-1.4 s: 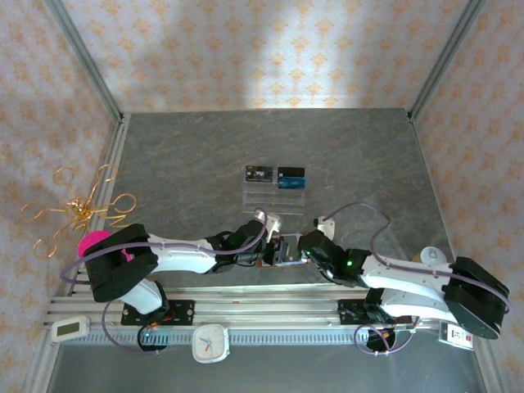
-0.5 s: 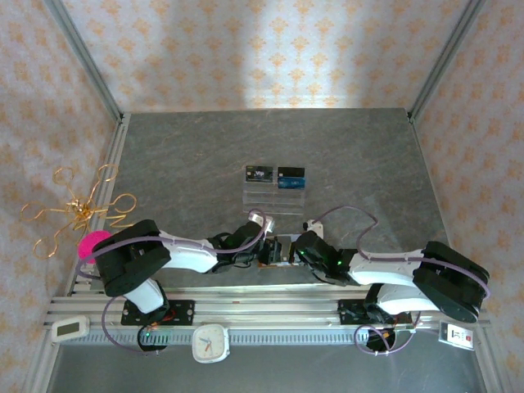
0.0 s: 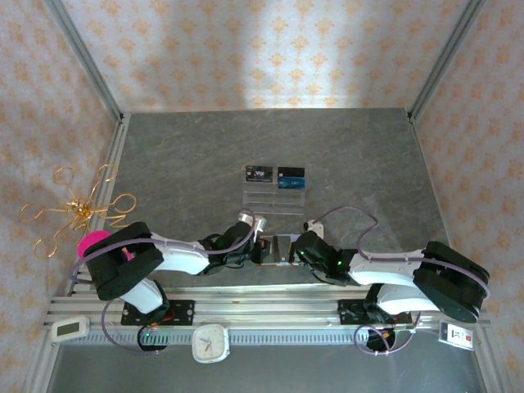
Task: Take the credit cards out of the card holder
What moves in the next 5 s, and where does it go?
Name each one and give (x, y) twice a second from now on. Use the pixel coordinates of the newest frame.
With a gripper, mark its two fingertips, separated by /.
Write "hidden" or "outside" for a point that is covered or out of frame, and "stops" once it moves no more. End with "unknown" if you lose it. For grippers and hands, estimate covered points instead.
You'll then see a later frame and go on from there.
black credit card: (283, 248) (283, 248) (282, 248) (281, 246) (280, 246) (279, 246) (276, 246) (274, 246) (276, 234) (280, 216) (286, 197)
robot's left gripper: (271, 245)/(271, 245) (268, 245)/(274, 247) (269, 243)/(276, 243) (272, 243)/(277, 243) (273, 242)/(277, 242) (275, 242)/(275, 242) (269, 244)/(269, 244) (271, 250)/(273, 250) (268, 244)/(268, 244) (267, 236)/(267, 236) (279, 206)/(279, 206)
robot's right gripper: (293, 247)/(293, 247) (293, 246)/(293, 246) (292, 246)/(292, 246) (290, 245)/(290, 245) (290, 245)/(290, 245) (290, 245)/(290, 245) (290, 245)/(290, 245) (290, 245)/(290, 245) (290, 244)/(290, 244) (289, 235)/(298, 235) (306, 224)/(317, 226)

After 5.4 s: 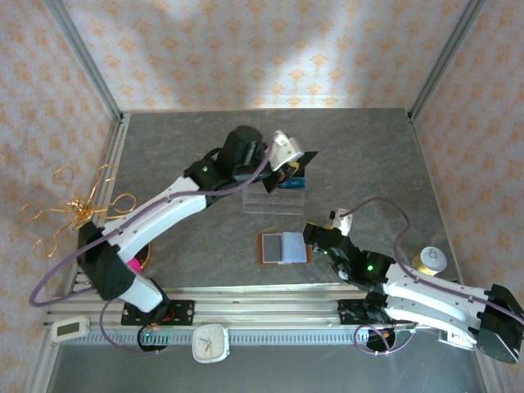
black credit card: (302, 163) (300, 166) (298, 167) (295, 169) (292, 170) (291, 170) (292, 168) (292, 168) (292, 168) (292, 168) hidden
robot's left gripper: (296, 165)/(296, 165) (295, 165)/(295, 165) (290, 165)/(290, 165) (289, 171)/(289, 171) (287, 169)/(287, 169) (286, 171)/(286, 171) (297, 149)/(297, 149) (291, 163)/(291, 163) stops
robot's right gripper: (310, 224)/(326, 227) (320, 219)/(336, 223) (326, 217)/(341, 221) (324, 215)/(339, 219) stops

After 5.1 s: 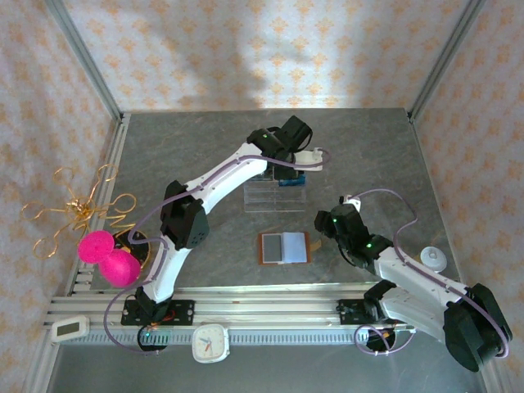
robot's left gripper: (292, 166)/(292, 166) (290, 166)/(290, 166) (288, 168)/(288, 168) (285, 164)/(285, 173) (287, 151)/(289, 162) (292, 131)/(299, 141) (263, 191)/(276, 198) (247, 206)/(259, 210) (249, 214)/(257, 216) (259, 236)/(259, 236) (272, 242)/(273, 242)
robot's right gripper: (321, 215)/(335, 219) (321, 215)/(335, 219) (321, 215)/(335, 219) (321, 215)/(335, 219) (320, 214)/(334, 219) (308, 217)/(321, 219) (279, 238)/(291, 235) (267, 248)/(278, 243) (274, 246)/(274, 246) (276, 245)/(276, 245) (276, 243)/(283, 242)

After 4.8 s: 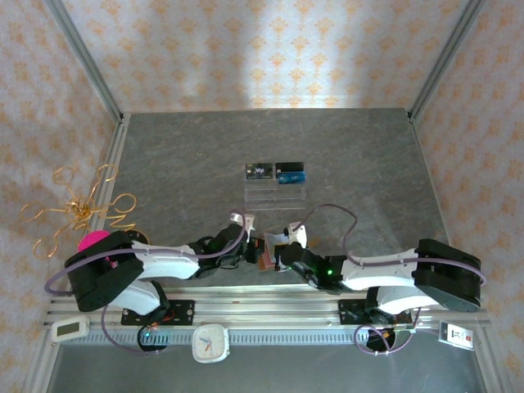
robot's left gripper: (265, 242)/(265, 242) (289, 243)/(289, 243) (270, 236)/(276, 238) (266, 242)/(274, 244) (268, 244)/(274, 245) (269, 245)/(269, 245) (268, 248)/(272, 248) (265, 245)/(265, 245) (261, 238)/(261, 238) (273, 246)/(273, 246) (271, 240)/(274, 246)
robot's right gripper: (277, 245)/(277, 245) (290, 235)/(298, 236) (293, 246)/(294, 246) (288, 249)/(288, 249) (286, 249)/(286, 249) (286, 249)/(286, 249) (286, 249)/(286, 249) (286, 248)/(286, 248) (281, 239)/(290, 238) (277, 237)/(284, 233) (277, 232)/(277, 232)

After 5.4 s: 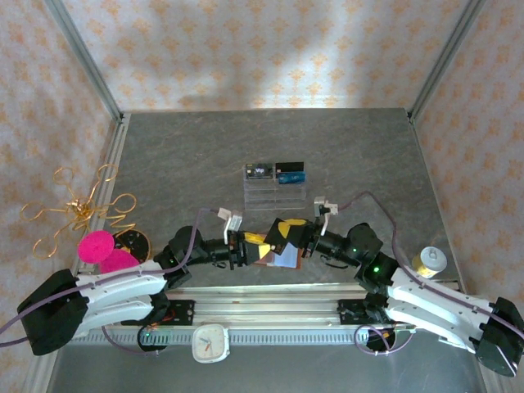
black credit card: (290, 168) (290, 168) (290, 168) (290, 168) (290, 168) (286, 170) (282, 173) stops
black credit card: (277, 236) (277, 237) (273, 234) (262, 228) (251, 221) (258, 204) (266, 186) (273, 171) (276, 168) (281, 173) (280, 175)
clear acrylic card stand: (275, 186) (275, 186) (275, 186) (275, 186) (275, 186) (270, 188) (266, 191) stops
robot's left gripper: (268, 242)/(269, 247) (270, 240)/(271, 243) (267, 239)/(267, 239) (248, 225)/(248, 225) (245, 226)/(245, 226) (244, 225)/(244, 225) (264, 200)/(264, 200) (266, 174)/(266, 174) (271, 166)/(271, 166) (276, 171)/(276, 171) (275, 170)/(275, 170)
robot's right gripper: (280, 224)/(280, 224) (279, 225)/(279, 225) (283, 217)/(289, 215) (323, 176)/(331, 181) (305, 166)/(310, 169) (293, 177)/(299, 179) (315, 170)/(322, 172) (323, 189)/(329, 192) (326, 196)/(332, 200) stops

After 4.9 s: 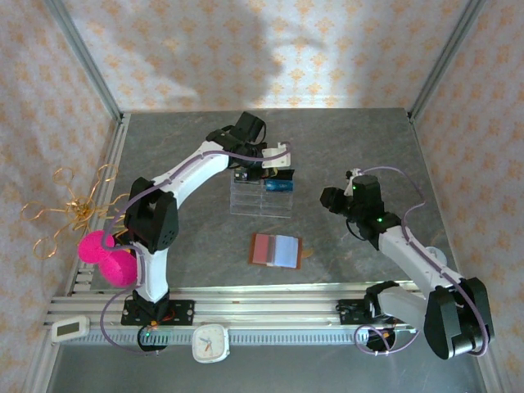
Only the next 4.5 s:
robot's left gripper: (275, 171)/(275, 171) (274, 171)/(274, 171) (273, 170)/(273, 171) (274, 158)/(276, 166) (297, 163)/(303, 174) (264, 221)/(271, 226) (247, 215)/(255, 216) (243, 216)/(252, 217) (251, 236)/(253, 236) (268, 242)/(269, 243)
robot's right gripper: (324, 193)/(332, 196) (324, 194)/(331, 196) (324, 194)/(331, 196) (322, 194)/(331, 197) (286, 223)/(296, 221) (284, 246)/(293, 243) (261, 251)/(270, 246) (264, 248)/(265, 247) (275, 246)/(275, 246) (273, 244)/(280, 242)

